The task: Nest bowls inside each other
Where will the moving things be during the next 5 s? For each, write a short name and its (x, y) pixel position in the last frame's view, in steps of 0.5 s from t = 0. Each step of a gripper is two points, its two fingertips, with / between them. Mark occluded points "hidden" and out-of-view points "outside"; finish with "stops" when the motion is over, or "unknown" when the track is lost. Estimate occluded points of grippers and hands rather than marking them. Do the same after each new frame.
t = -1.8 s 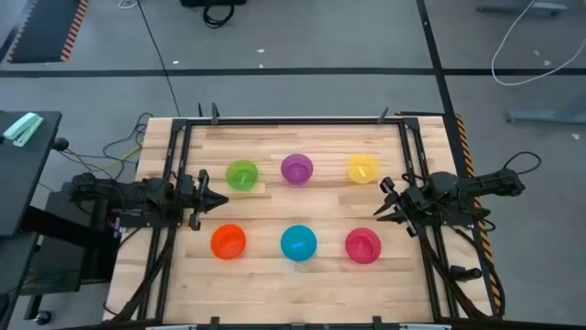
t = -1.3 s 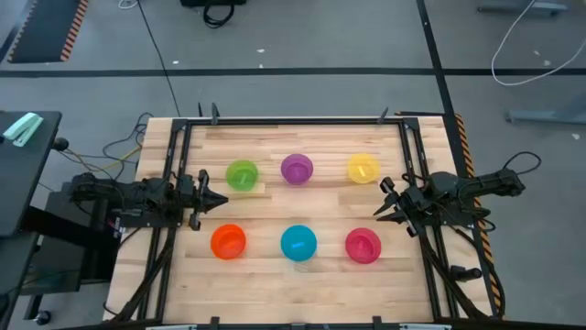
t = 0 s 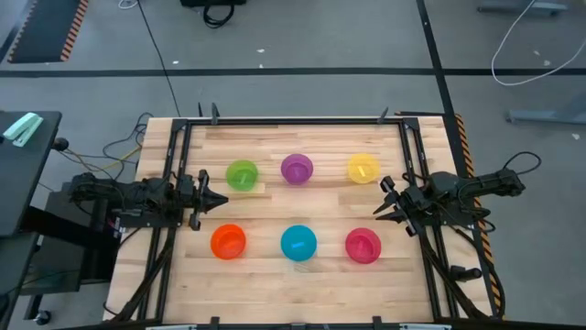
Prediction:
yellow bowl: (363, 169) (363, 169) (363, 169) (363, 169) (363, 169) (363, 169) (363, 169) (362, 168) (361, 167) (361, 183) (363, 209)
robot's left gripper: (228, 199)/(228, 200) (228, 199)/(228, 200) (225, 195)/(225, 196) (225, 189)/(225, 191) (226, 184)/(226, 187) stops
robot's right gripper: (376, 218)/(373, 213) (378, 203)/(377, 197) (375, 167)/(376, 164) (382, 153)/(386, 149) (370, 153)/(376, 148) (371, 157)/(377, 154) (370, 161)/(375, 158) (367, 163)/(372, 160) (368, 161)/(369, 161) (367, 161)/(367, 161) (375, 189)/(375, 189)

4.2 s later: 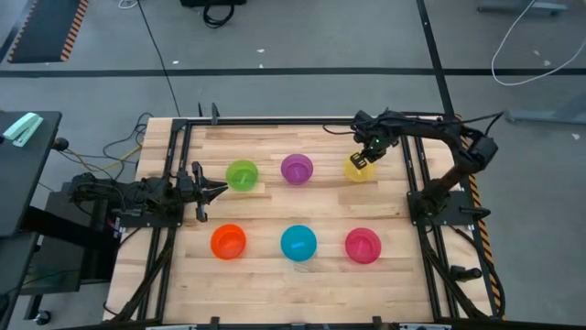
yellow bowl: (360, 167) (362, 193) (364, 220) (365, 237) (364, 241) (363, 244) (363, 245) (363, 244) (358, 235) (337, 222) (318, 227)
pink bowl: (363, 246) (363, 246) (363, 246) (363, 246) (363, 246) (363, 246) (363, 246) (363, 244) (358, 236) (337, 223) (318, 228)
robot's right gripper: (368, 161)/(369, 160) (369, 171)/(369, 171) (376, 206)/(376, 206) (377, 231)/(377, 231) (373, 238)/(374, 236) (377, 235)/(381, 231) (371, 237)/(375, 233) (372, 237)/(375, 234) (366, 225)/(366, 225) (342, 212)/(342, 211) (325, 214)/(325, 213)

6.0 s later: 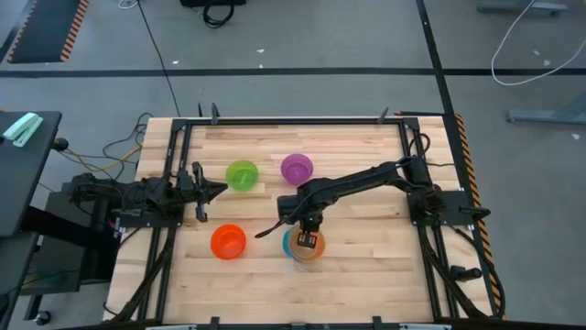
yellow bowl: (307, 243) (300, 239) (298, 235) stops
pink bowl: (307, 244) (300, 240) (298, 236) stops
robot's left gripper: (228, 185)/(228, 187) (228, 186)/(228, 187) (228, 186)/(228, 187) (228, 186)/(228, 187) (229, 186)/(229, 187) (228, 181)/(228, 183) (223, 168)/(225, 170) (213, 156)/(215, 157) (220, 156)/(223, 158) (226, 156)/(229, 157) (240, 159)/(242, 160)
robot's right gripper: (310, 231)/(310, 230) (303, 226)/(303, 226) (300, 221)/(300, 220) (300, 224)/(300, 223) (302, 225)/(303, 223) (305, 226)/(306, 220) (305, 205)/(306, 198) (304, 183)/(305, 177) (315, 178)/(316, 171) (327, 181)/(328, 175) (329, 183)/(330, 177)

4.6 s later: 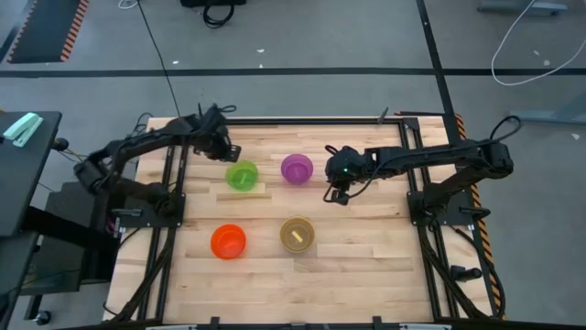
green bowl: (242, 175) (242, 175) (242, 175) (242, 175) (241, 175) (240, 176) (249, 175) (265, 186) (275, 205) (275, 215) (273, 215)
robot's left gripper: (230, 159)/(233, 160) (239, 160)/(241, 161) (228, 166)/(231, 167) (228, 172)/(231, 174) (231, 172)/(231, 172) (231, 173)/(231, 173) (237, 169)/(237, 169) (258, 177)/(258, 177) (270, 197)/(270, 197) (269, 205)/(269, 205) (267, 204)/(267, 204)
robot's right gripper: (328, 182)/(329, 176) (328, 183)/(330, 177) (328, 183)/(329, 177) (328, 183)/(329, 177) (328, 183)/(329, 177) (328, 183)/(329, 177) (328, 183)/(329, 177) (338, 181)/(340, 175) (333, 180)/(335, 175) (326, 231)/(326, 231) (307, 257)/(307, 257)

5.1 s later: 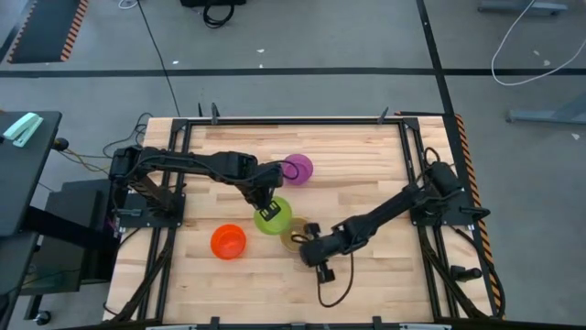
yellow bowl: (297, 235) (290, 218) (288, 213) stops
pink bowl: (297, 236) (290, 219) (288, 214) stops
blue bowl: (297, 236) (290, 219) (288, 214) stops
green bowl: (273, 215) (271, 214) (276, 209) (283, 207) (289, 210) stops
robot's left gripper: (266, 205)/(266, 205) (264, 204)/(264, 204) (267, 199)/(267, 199) (276, 195)/(276, 195) (281, 200)/(281, 200) (281, 202)/(281, 202) (280, 200)/(284, 204) (279, 199)/(283, 203) (286, 192)/(290, 197) (263, 170)/(267, 175) (258, 163)/(261, 168)
robot's right gripper: (303, 259)/(303, 259) (295, 235)/(295, 235) (310, 222)/(310, 222) (321, 201)/(321, 201) (334, 179)/(334, 179) (340, 170)/(340, 170) (338, 174)/(338, 174) (337, 174)/(338, 174) (337, 175)/(337, 175) (334, 177)/(334, 176) (332, 167)/(332, 167)

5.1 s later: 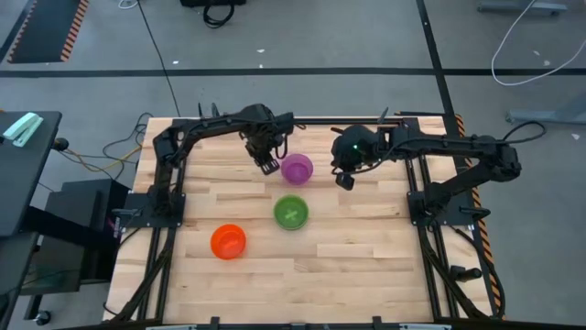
robot's left gripper: (258, 160)/(260, 165) (249, 152)/(252, 156) (231, 164)/(234, 167) (229, 178)/(232, 182) (234, 193)/(237, 198) stops
robot's right gripper: (332, 166)/(332, 164) (324, 165)/(325, 162) (310, 158)/(311, 155) (308, 161)/(310, 159) (307, 161)/(308, 159) (306, 165)/(307, 164) (306, 163)/(307, 162) (307, 161)/(308, 159) (310, 164)/(311, 162) (309, 160)/(310, 158) (309, 156)/(310, 155)

